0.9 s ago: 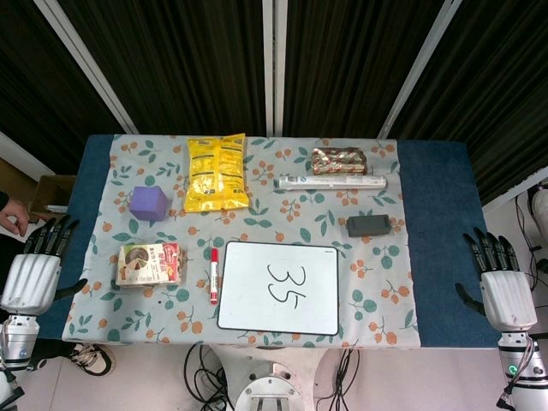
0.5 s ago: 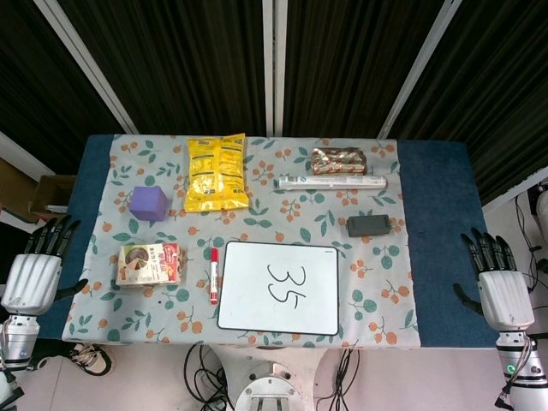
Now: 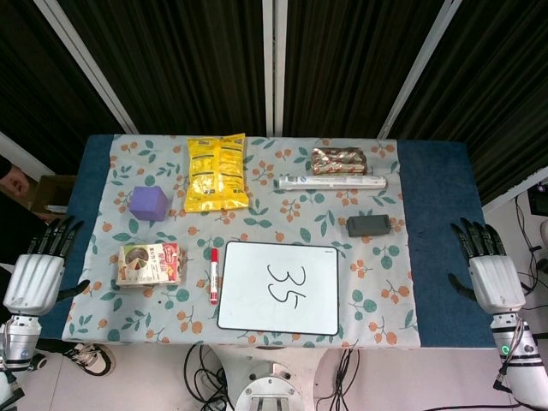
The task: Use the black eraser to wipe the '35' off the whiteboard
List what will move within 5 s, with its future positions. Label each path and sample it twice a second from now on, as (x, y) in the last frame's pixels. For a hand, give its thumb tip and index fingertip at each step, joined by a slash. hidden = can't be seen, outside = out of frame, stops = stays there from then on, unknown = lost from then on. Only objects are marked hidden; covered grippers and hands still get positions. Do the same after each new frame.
black eraser: (368, 225) (368, 225) (368, 225) (368, 225) (368, 225) (368, 225) (367, 225) (354, 233) (315, 283) (307, 301) (301, 302)
left robot hand: (89, 281)/(83, 221) (93, 283)/(88, 224) (93, 283)/(88, 224) (87, 284)/(83, 224) (86, 284)/(81, 224) (84, 284)/(79, 224) (84, 284)/(79, 224) (83, 285)/(77, 225) (76, 287)/(68, 227) (71, 287)/(62, 227) (68, 287)/(59, 228)
right robot hand: (449, 274)/(451, 223) (417, 241)/(406, 194) (386, 240)/(373, 198) (372, 237)/(359, 199) (369, 235)/(360, 210) (368, 235)/(360, 212) (366, 234)/(358, 214) (354, 242)/(345, 221) (320, 290)/(303, 271) (313, 308)/(294, 293) (307, 309)/(287, 295)
human hand: (20, 193)/(26, 190) (19, 225)/(15, 223) (9, 232)/(4, 231) (26, 212)/(20, 207) (9, 223)/(3, 225) (3, 241)/(0, 240) outside (20, 196)/(23, 191) (27, 211)/(29, 205) (23, 168)/(17, 178) (44, 183)/(39, 187)

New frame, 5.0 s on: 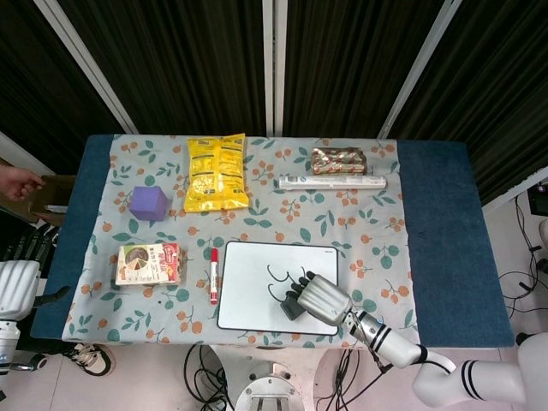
black eraser: (301, 302) (286, 292) (267, 279) (264, 265) (282, 268) (302, 286) (311, 300) (302, 278) (286, 257) (295, 237) (377, 238)
left robot hand: (68, 287)/(59, 228) (64, 288)/(53, 228) (60, 288)/(49, 228) (58, 289)/(47, 229) (64, 289)/(54, 229) (69, 289)/(60, 228) (69, 288)/(60, 228) (66, 288)/(57, 228) (64, 288)/(54, 228) (65, 288)/(56, 228) (75, 289)/(68, 228)
right robot hand: (307, 309)/(287, 295) (292, 299)/(272, 283) (273, 287)/(253, 271) (269, 273)/(251, 255) (287, 276)/(268, 258) (307, 294)/(288, 276) (316, 307)/(297, 289) (307, 286)/(289, 267) (291, 265)/(274, 246) (298, 246)/(284, 226) (377, 248)/(366, 226)
human hand: (44, 183)/(39, 187) (45, 199)/(41, 201) (39, 216)/(29, 217) (36, 220)/(19, 221) (36, 220)/(18, 220) (36, 220)/(17, 220) (31, 220)/(16, 220) (33, 221)/(15, 219) (34, 222)/(15, 219) (35, 221)/(16, 220) (17, 233)/(8, 236)

